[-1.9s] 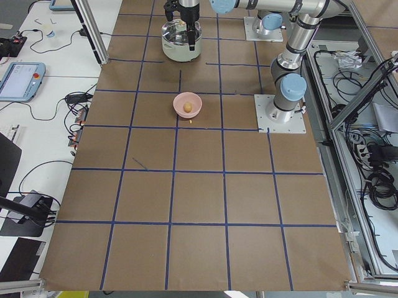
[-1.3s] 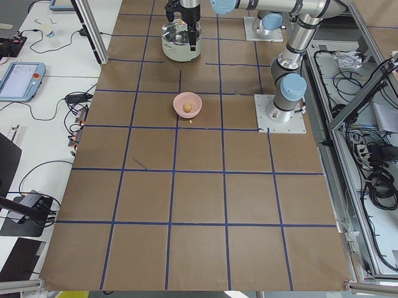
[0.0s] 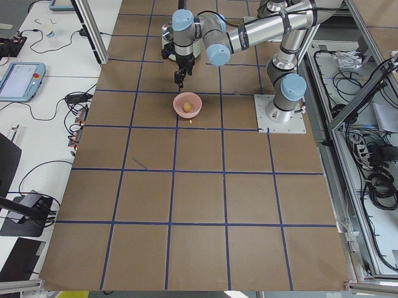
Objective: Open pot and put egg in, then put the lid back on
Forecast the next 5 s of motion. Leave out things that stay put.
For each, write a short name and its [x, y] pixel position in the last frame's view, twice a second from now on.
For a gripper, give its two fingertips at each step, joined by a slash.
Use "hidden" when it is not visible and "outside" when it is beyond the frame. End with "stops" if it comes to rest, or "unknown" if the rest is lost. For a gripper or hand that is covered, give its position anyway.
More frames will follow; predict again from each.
glass pot lid: [181, 31] [181, 31] [181, 31] [181, 31] [179, 22] [177, 12] [174, 1] hidden hidden hidden hidden
robot's left gripper: [182, 88]/[190, 76] [182, 98]/[193, 89] [182, 104]/[194, 94] [183, 105]/[195, 95] [182, 106]/[194, 97] [182, 109]/[194, 101] stops
robot's right gripper: [180, 19]/[182, 11] [181, 28]/[182, 20] [180, 32]/[181, 24] [179, 30]/[179, 23] [179, 30]/[179, 25] [176, 25]/[176, 20] outside outside outside stops

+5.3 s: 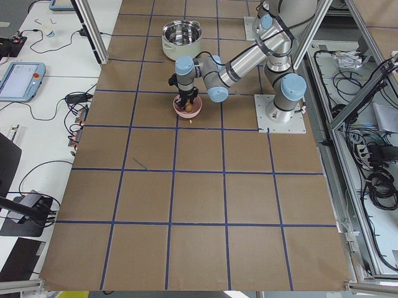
brown egg: [188, 107] [189, 107] [189, 107] [186, 100] [183, 93] [181, 76] [180, 55] [177, 45] [174, 36] [172, 34] [170, 37]
robot's left gripper: [184, 109]/[192, 103] [185, 109]/[191, 104] [185, 109]/[191, 104] [182, 107]/[189, 102] [178, 98]/[184, 92] [177, 78]/[181, 72] [176, 59]/[178, 53] [177, 45]/[177, 38] [173, 36]/[172, 30] [171, 38]/[170, 32] [170, 42]/[169, 36]

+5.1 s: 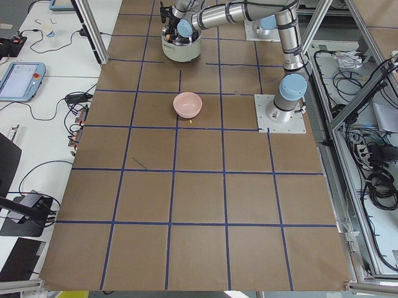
robot's left gripper: [170, 42]/[169, 36] [170, 38]/[168, 27] [167, 37]/[165, 25] [182, 41]/[180, 28] [192, 44]/[189, 31] [193, 43]/[190, 31] stops
robot's right gripper: outside outside outside [178, 1]/outside [174, 18]/[174, 14] [173, 18]/[174, 14] [174, 19]/[175, 15] [174, 19]/[175, 15] [174, 19]/[174, 15] [176, 20]/[176, 15] [178, 24]/[178, 19]

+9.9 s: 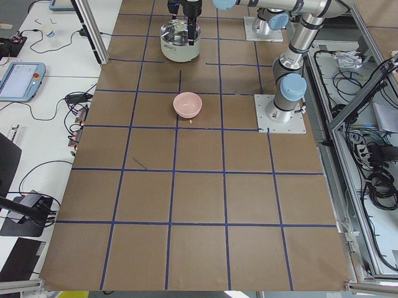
robot's right gripper: [174, 23]/[175, 17] outside outside outside outside outside stops

